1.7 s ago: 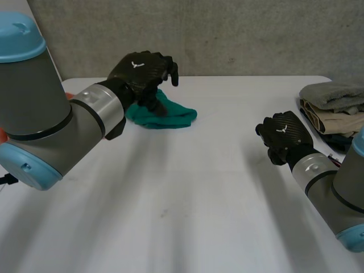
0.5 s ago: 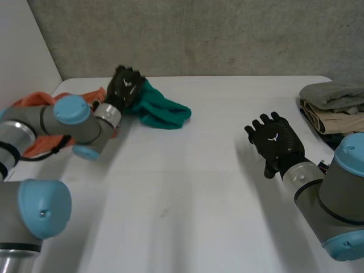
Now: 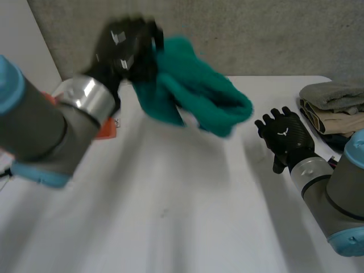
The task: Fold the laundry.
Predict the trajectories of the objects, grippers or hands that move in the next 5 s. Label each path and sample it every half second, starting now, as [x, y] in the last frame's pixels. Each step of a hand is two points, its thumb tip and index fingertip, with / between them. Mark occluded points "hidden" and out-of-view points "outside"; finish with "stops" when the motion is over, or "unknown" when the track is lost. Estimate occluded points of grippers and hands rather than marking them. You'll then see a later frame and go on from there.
green towel: [191, 88] [199, 127] [207, 167] [191, 155] [191, 177] [193, 179] [195, 178] [217, 127] [226, 120] [193, 82] [173, 88]
left robot hand: [151, 76]/[160, 47] [156, 114]/[165, 90] [161, 152]/[171, 134] [139, 161]/[153, 132] [142, 169]/[161, 126] [151, 158]/[169, 120] [161, 146]/[176, 119] [153, 96]/[157, 54] [174, 121]/[178, 86] [158, 94]/[167, 72] [129, 103]/[141, 77]
right robot hand: [277, 171]/[258, 123] [267, 167]/[251, 133] [257, 164]/[244, 143] [242, 170]/[225, 146] [263, 163]/[247, 119] [257, 148]/[241, 110] [241, 137]/[226, 112] [240, 76]/[226, 53] [239, 62]/[225, 40] [248, 62]/[234, 35] [252, 98]/[238, 72]

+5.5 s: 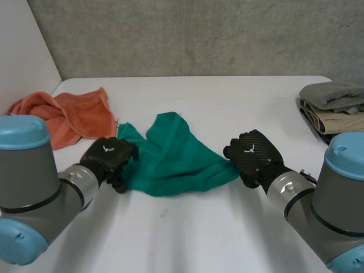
green towel: [173, 159] [173, 160] [181, 142] [186, 86] [189, 48] [202, 145] [197, 152] [192, 133] [199, 141] [197, 74] [188, 71]
left robot hand: [122, 190]/[136, 158] [136, 178]/[148, 153] [124, 138]/[135, 123] outside outside [111, 139]/[117, 125] [107, 150]/[112, 137] [76, 125]/[83, 109] [63, 134]/[71, 120] outside [86, 111]/[92, 98]
right robot hand: [243, 178]/[229, 158] [243, 180]/[228, 159] [261, 147]/[249, 131] outside outside [244, 177]/[226, 148] [258, 154]/[227, 124] [269, 111]/[248, 90] [311, 124]/[290, 107] outside [288, 110]/[278, 92]

